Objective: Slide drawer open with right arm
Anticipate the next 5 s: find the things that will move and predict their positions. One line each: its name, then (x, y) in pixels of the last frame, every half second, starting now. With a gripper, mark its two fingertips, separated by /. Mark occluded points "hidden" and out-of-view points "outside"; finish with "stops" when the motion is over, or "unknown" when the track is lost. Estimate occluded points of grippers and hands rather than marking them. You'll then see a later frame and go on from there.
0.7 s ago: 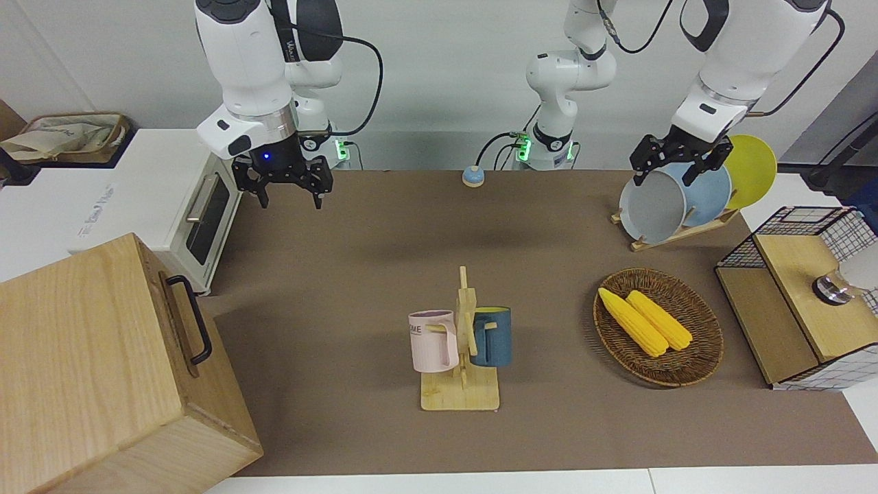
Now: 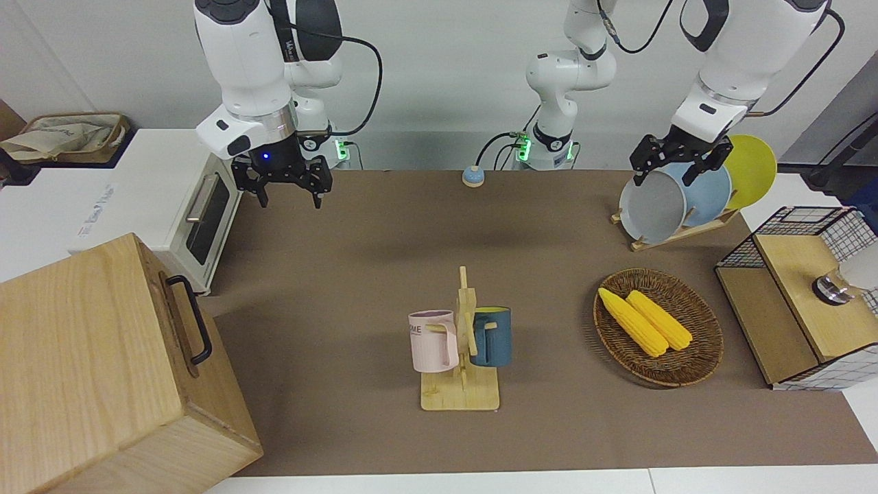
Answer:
wooden drawer with black handle: (178, 329) (178, 329) (178, 329) (178, 329) (178, 329) (178, 329) (178, 329) (178, 329) (178, 329) (183, 328) (209, 323)
left gripper: (265, 207)/(318, 209) (253, 206)/(309, 210) (240, 205)/(299, 211) (230, 211)/(287, 227) (218, 234)/(265, 255) (206, 262)/(242, 285) (194, 289)/(218, 316) (187, 305)/(202, 323) (181, 320)/(187, 327) (189, 317)/(194, 325) (242, 292)/(248, 301)

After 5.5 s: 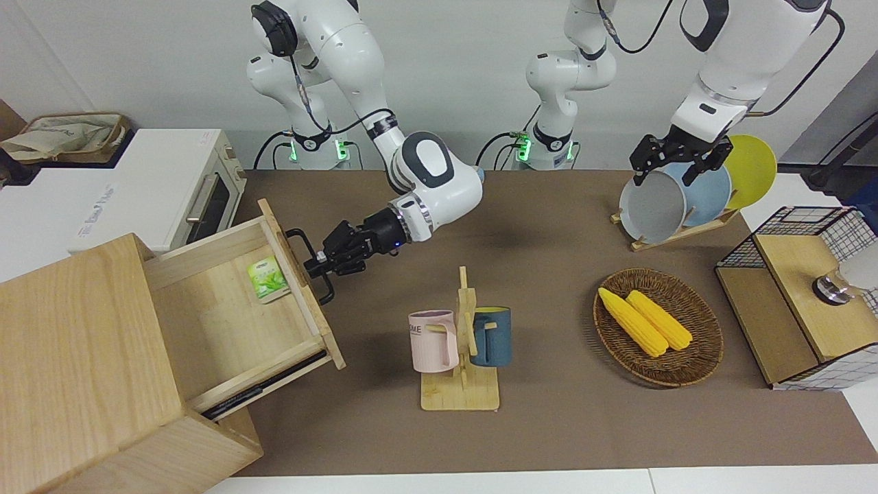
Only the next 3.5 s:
wooden drawer with black handle: (237, 312) (251, 305) stops
left gripper: (306, 265)/(311, 273) (330, 254)/(336, 262) (341, 248)/(348, 258) (348, 242)/(357, 258) (354, 235)/(368, 261) (360, 220)/(390, 240) (336, 202)/(384, 213) (311, 192)/(368, 198)

